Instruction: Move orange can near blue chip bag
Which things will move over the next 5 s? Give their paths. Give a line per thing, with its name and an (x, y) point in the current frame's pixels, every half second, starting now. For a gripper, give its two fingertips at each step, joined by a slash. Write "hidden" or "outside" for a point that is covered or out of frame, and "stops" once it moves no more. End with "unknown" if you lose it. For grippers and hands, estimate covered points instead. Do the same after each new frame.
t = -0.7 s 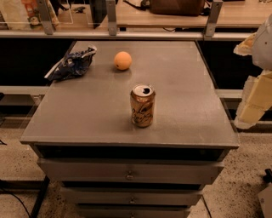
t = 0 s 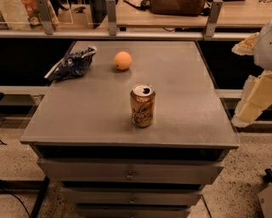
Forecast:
robot gripper: (233, 50)/(236, 123) (218, 51)/(218, 118) (202, 52)/(201, 112) (184, 57)/(183, 115) (165, 63)/(165, 118) (153, 65)/(153, 123) (145, 69)/(144, 125) (139, 78)/(136, 117) (136, 85)/(133, 112) (135, 88)/(133, 110) (134, 89)/(133, 112)

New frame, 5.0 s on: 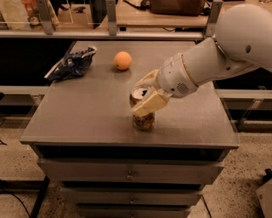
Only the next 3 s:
orange soda can: (142, 108) (133, 95) (125, 83) (114, 74) (107, 71) (101, 70) (95, 69)
robot gripper: (134, 89)/(133, 112) (126, 76)/(125, 99) (118, 63)/(116, 86) (106, 56)/(105, 77) (98, 53)/(98, 73) (92, 52)/(92, 71) (86, 52)/(86, 69)

